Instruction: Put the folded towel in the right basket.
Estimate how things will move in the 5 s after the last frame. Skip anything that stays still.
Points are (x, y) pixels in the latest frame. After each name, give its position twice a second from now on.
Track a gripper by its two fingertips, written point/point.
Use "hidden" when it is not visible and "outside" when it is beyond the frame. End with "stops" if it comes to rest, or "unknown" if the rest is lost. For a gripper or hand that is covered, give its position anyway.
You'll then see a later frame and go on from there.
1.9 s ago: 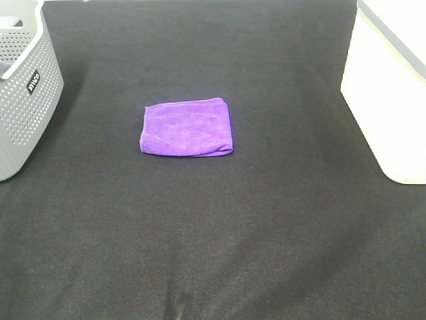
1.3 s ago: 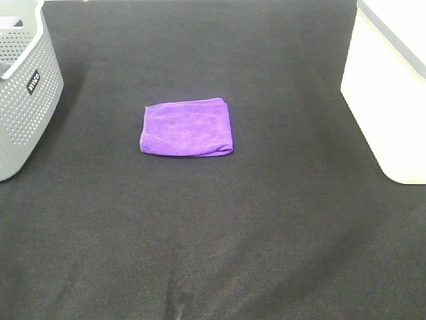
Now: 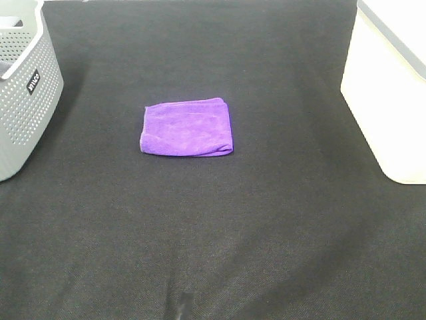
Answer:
folded purple towel: (187, 128) (187, 128) (187, 128) (187, 128) (187, 128) (187, 128) (187, 128) (185, 128) (182, 129) (178, 130) (225, 111)
black robot gripper: outside outside outside outside outside (321, 32)/(326, 33) (252, 82)/(278, 93) (209, 112)/(241, 125) (196, 119)/(215, 125) (182, 126)/(189, 126) outside

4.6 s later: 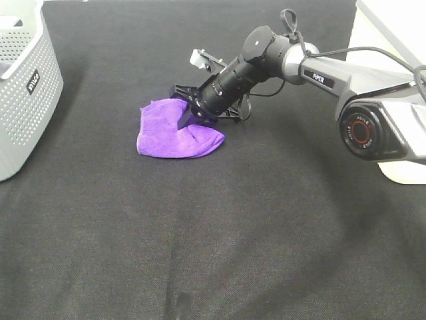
folded purple towel: (177, 131) (242, 103) (330, 66) (418, 29) hidden hidden hidden hidden hidden hidden hidden

